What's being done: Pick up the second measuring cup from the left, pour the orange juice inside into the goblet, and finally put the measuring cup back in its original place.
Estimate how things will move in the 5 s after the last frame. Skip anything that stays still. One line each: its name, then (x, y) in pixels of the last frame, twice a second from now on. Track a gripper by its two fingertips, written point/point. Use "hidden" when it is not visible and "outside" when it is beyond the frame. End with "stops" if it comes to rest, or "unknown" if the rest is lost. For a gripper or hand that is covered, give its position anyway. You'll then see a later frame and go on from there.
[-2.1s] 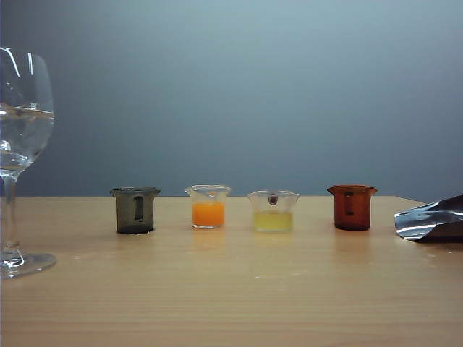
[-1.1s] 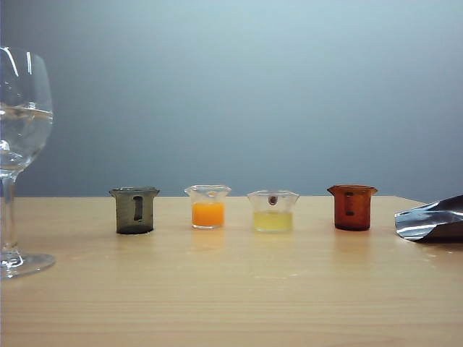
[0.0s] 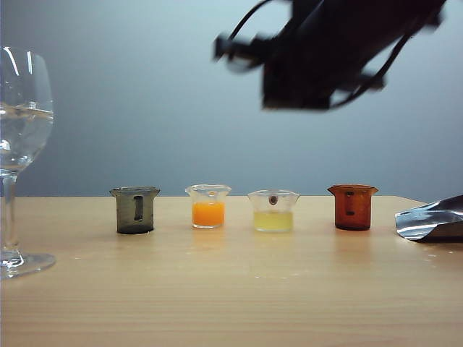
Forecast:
clear measuring cup for orange juice: (208, 206) (208, 206) (208, 206) (208, 206) (208, 206) (206, 204) (187, 129) (134, 51) (104, 38) (85, 35) (68, 33)
clear measuring cup with yellow liquid: (273, 210) (273, 210) (273, 210) (274, 210) (280, 209) (283, 209) stops
robot's left gripper: outside outside (27, 22)/(27, 22) (22, 27)/(22, 27) (22, 27)/(22, 27) (22, 27)/(22, 27) outside outside outside stops
robot's right gripper: (263, 105)/(264, 106) (178, 178)/(227, 184) (165, 198)/(221, 203) (178, 204)/(228, 208) (186, 213)/(234, 216) (190, 213)/(216, 215) (166, 141)/(192, 144) (113, 65)/(143, 76) (88, 51)/(119, 58) (54, 51)/(85, 53) (41, 52)/(68, 42)

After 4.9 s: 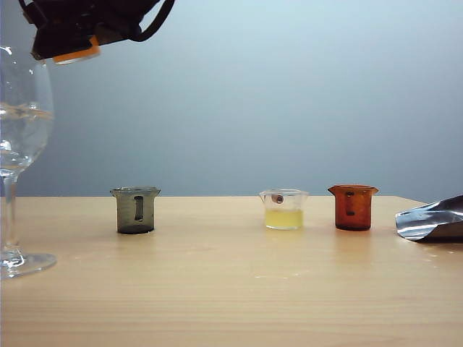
clear measuring cup for orange juice: (71, 33) (60, 32) (56, 31) (55, 30) (54, 22) (54, 21) (54, 20) (53, 20) (48, 18) (45, 14) (40, 5)
robot's right gripper: (43, 51)/(71, 45) (46, 53)/(67, 36) (47, 51)/(63, 30) (48, 51)/(62, 29) (48, 43)/(60, 19) (49, 43)/(59, 17) (49, 44)/(58, 16) (49, 44)/(54, 14) (46, 43)/(48, 12) (45, 43)/(45, 10) (39, 28)/outside

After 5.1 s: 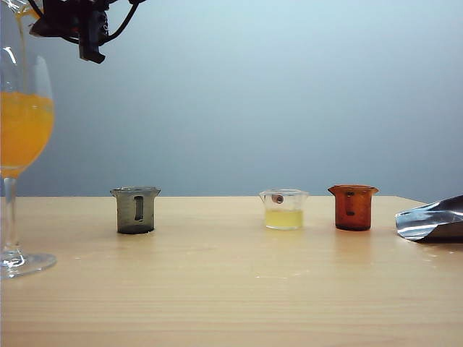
clear measuring cup for orange juice: (39, 3) (41, 2) (43, 2) (43, 2) (41, 3) (74, 19) (136, 59) (196, 128) (210, 187) (206, 195) (195, 207)
robot's right gripper: (36, 27)/outside (38, 27)/outside (40, 28)/outside (41, 28)/outside (37, 27)/outside (34, 26)/(60, 15) (120, 72)/(149, 75) (181, 146)/(211, 149) (194, 200)/(221, 200) (187, 216)/(213, 216) (175, 217)/(225, 219)

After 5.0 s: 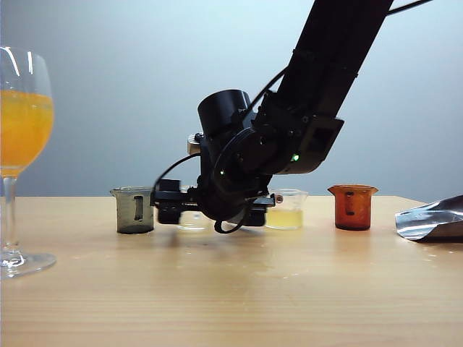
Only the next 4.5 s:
clear measuring cup for orange juice: (195, 207) (189, 205) (194, 205) (205, 205) (211, 206) stops
robot's right gripper: (175, 217)/(224, 219) (168, 218)/(219, 219) (168, 205)/(219, 205) (188, 202)/(237, 203) (183, 197)/(233, 197) (224, 135)/(237, 135) (385, 38)/(386, 38) outside outside outside

